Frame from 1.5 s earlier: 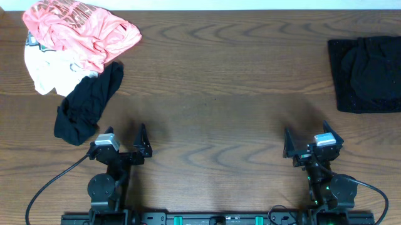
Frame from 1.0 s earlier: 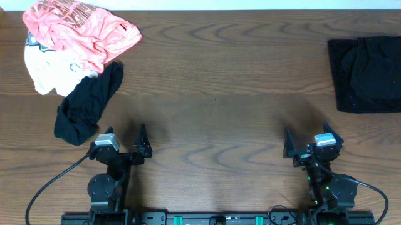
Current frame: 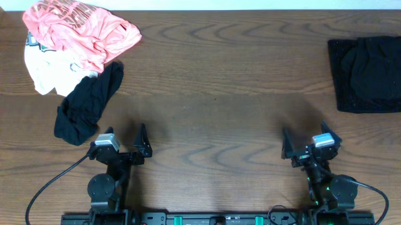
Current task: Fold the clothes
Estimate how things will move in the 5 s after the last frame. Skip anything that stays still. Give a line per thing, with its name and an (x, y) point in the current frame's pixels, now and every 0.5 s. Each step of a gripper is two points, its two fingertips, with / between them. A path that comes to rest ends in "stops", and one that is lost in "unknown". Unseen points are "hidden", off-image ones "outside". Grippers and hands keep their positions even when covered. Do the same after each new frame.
black T-shirt: (88, 104) (88, 104) (88, 104) (88, 104) (88, 104) (91, 101) (119, 76) (161, 51) (180, 61) (192, 73) (201, 75)
robot's left gripper: (112, 127)/(142, 125) (119, 127)/(148, 126) (107, 91)/(140, 85) (115, 71)/(145, 72) (101, 68)/(130, 75) (100, 79)/(101, 79) (107, 46)/(108, 46) (150, 44)/(151, 44) (168, 46)/(169, 46) (179, 47)/(179, 47) (196, 54)/(196, 54)
robot's right gripper: (284, 128)/(319, 121) (272, 134)/(304, 118) (269, 100)/(298, 85) (246, 89)/(265, 78) (244, 94)/(261, 86) (247, 92)/(261, 87) (253, 92)/(261, 91) (269, 94)/(278, 93) (246, 103)/(257, 97) (219, 105)/(232, 94) (210, 107)/(222, 94)

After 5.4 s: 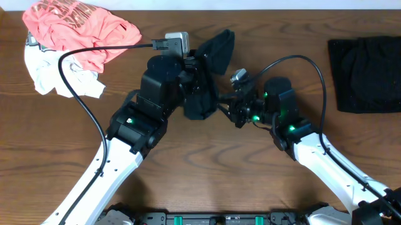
black T-shirt: (206, 76) (206, 77) (205, 79) (203, 81) (204, 81) (206, 86) (206, 94) (217, 97) (247, 92) (252, 86) (253, 89)
robot's left gripper: (201, 57)/(202, 57) (199, 58)/(200, 58) (198, 60)/(199, 60) (198, 60)/(199, 60) (202, 62)/(203, 62) (188, 63)/(189, 63) (161, 63)/(179, 61) (160, 63)/(181, 61) (152, 59)/(173, 56) (156, 59)/(175, 57) (199, 73)/(215, 75)
robot's right gripper: (215, 102)/(219, 98) (215, 101)/(223, 94) (211, 103)/(221, 94) (204, 109)/(213, 99) (209, 105)/(210, 104) (219, 98)/(219, 98) (228, 91)/(228, 91) (242, 75)/(242, 75) (258, 36)/(258, 36) (266, 28)/(266, 28) (265, 35)/(265, 35)

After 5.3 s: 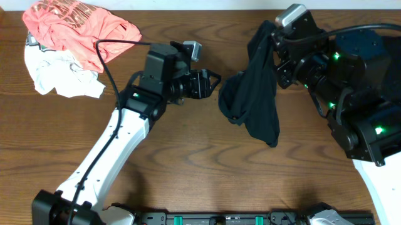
black T-shirt: (254, 91) (253, 91) (253, 91) (249, 90) (236, 81) (217, 66) (227, 86) (232, 103) (229, 103) (228, 100) (227, 98)
robot's left gripper: (205, 76)/(219, 77) (207, 84)/(220, 90) (217, 89)/(229, 97) (216, 87)/(217, 87) (188, 52)/(189, 52) (153, 34)/(154, 34) (142, 48)/(142, 48) (160, 51)/(161, 51) (181, 40)/(182, 40) (185, 37)/(186, 37) (182, 39)/(186, 39)
robot's right gripper: (268, 35)/(268, 35) (262, 36)/(262, 36) (260, 37)/(260, 37) (257, 39)/(257, 39) (276, 26)/(276, 26) (306, 18)/(306, 18) (346, 36)/(346, 36) (324, 46)/(324, 46) (285, 33)/(285, 33) (264, 35)/(264, 35) (258, 36)/(258, 35)

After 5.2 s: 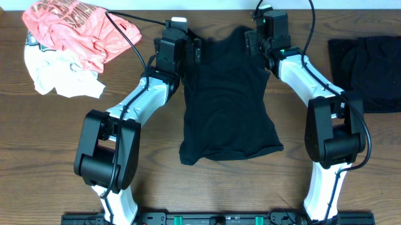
robot's left gripper: (167, 37)/(195, 39) (154, 52)/(182, 55) (149, 94)/(179, 99) (152, 131)/(181, 133) (161, 145)/(185, 149) (163, 156)/(185, 159) (177, 154)/(197, 157) (181, 159)/(197, 160) (191, 155)/(204, 157) (195, 154)/(196, 154) (195, 153)/(195, 153)
robot's right gripper: (247, 35)/(270, 30) (246, 49)/(273, 43) (251, 85)/(280, 80) (256, 124)/(280, 122) (260, 138)/(280, 136) (265, 143)/(286, 143) (265, 143)/(285, 143) (267, 143)/(281, 143) (264, 139)/(277, 139) (267, 141)/(269, 141) (261, 143)/(274, 144)

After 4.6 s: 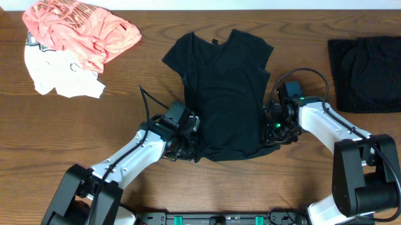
black T-shirt: (226, 97) (226, 97) (226, 97) (228, 96) (228, 90) (236, 89) (286, 117) (307, 111) (299, 112) stops
robot's left gripper: (195, 154)/(196, 154) (195, 153)/(195, 153) (195, 152)/(195, 153) (195, 152)/(195, 152) (183, 117)/(184, 117) (151, 88)/(152, 88) (125, 76)/(126, 77) (164, 95)/(165, 95) (207, 111)/(216, 114) (241, 125)/(258, 135) (264, 120)/(281, 129)
robot's right gripper: (262, 142)/(271, 142) (263, 143)/(276, 144) (278, 144)/(286, 144) (280, 144)/(280, 144) (285, 116)/(285, 116) (305, 81)/(305, 81) (336, 65)/(336, 65) (334, 62)/(334, 62) (329, 59)/(329, 59) (325, 58)/(325, 58) (325, 59)/(325, 59)

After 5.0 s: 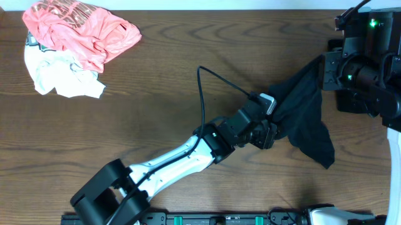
robot's left gripper: (264, 120)/(281, 129) (271, 120)/(277, 123) (256, 120)/(257, 120) (207, 92)/(216, 95) (234, 114)/(252, 122) (257, 124)/(273, 135) (265, 121)/(283, 133) (267, 117)/(277, 123) (262, 115)/(262, 115) (234, 103)/(235, 103) (205, 93)/(206, 93)

